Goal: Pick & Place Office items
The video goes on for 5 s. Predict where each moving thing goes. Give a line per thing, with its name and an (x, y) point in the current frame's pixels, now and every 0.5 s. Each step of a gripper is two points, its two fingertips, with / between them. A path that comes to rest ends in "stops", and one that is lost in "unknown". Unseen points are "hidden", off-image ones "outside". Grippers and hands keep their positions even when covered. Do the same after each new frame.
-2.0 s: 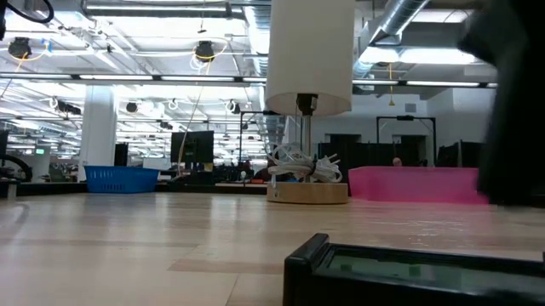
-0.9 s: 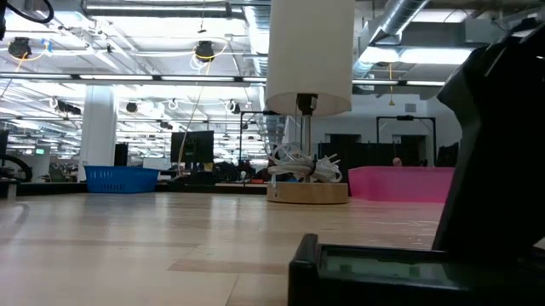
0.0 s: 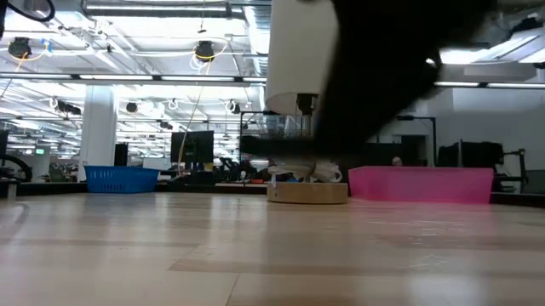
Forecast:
black digital clock: (322, 150) (339, 0) hidden hidden hidden hidden (283, 3) (209, 39) (135, 84) (137, 133) (126, 140)
robot's left gripper: outside outside outside outside outside outside outside (146, 35)/(145, 33) (128, 87)/(132, 85) (137, 132)/(141, 132) (120, 135)/(125, 134)
robot's right gripper: (333, 142)/(344, 150) outside outside outside outside outside outside outside outside outside outside

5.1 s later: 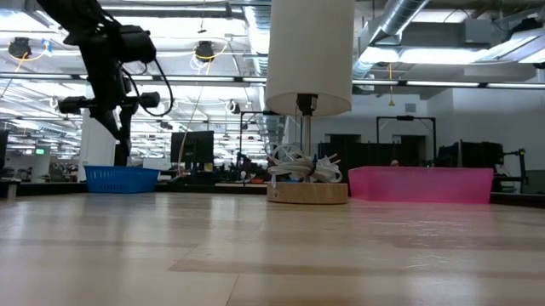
black digital clock: (124, 141) (122, 156) hidden hidden hidden hidden hidden hidden hidden hidden hidden
robot's left gripper: (120, 139)/(125, 138) (120, 153)/(125, 153) (117, 150)/(129, 150) (136, 129)/(146, 123) (176, 87)/(177, 77) (168, 53)/(166, 47) (142, 21)/(139, 15) (140, 39)/(136, 33) (138, 63)/(134, 59) (138, 81)/(134, 77) (140, 88)/(136, 84)

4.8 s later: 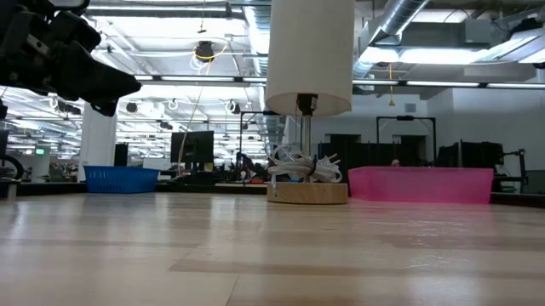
robot's right gripper: outside outside outside outside (407, 37)/(403, 61) (426, 67)/(422, 89) (429, 70)/(420, 82) (428, 70)/(420, 86) stops

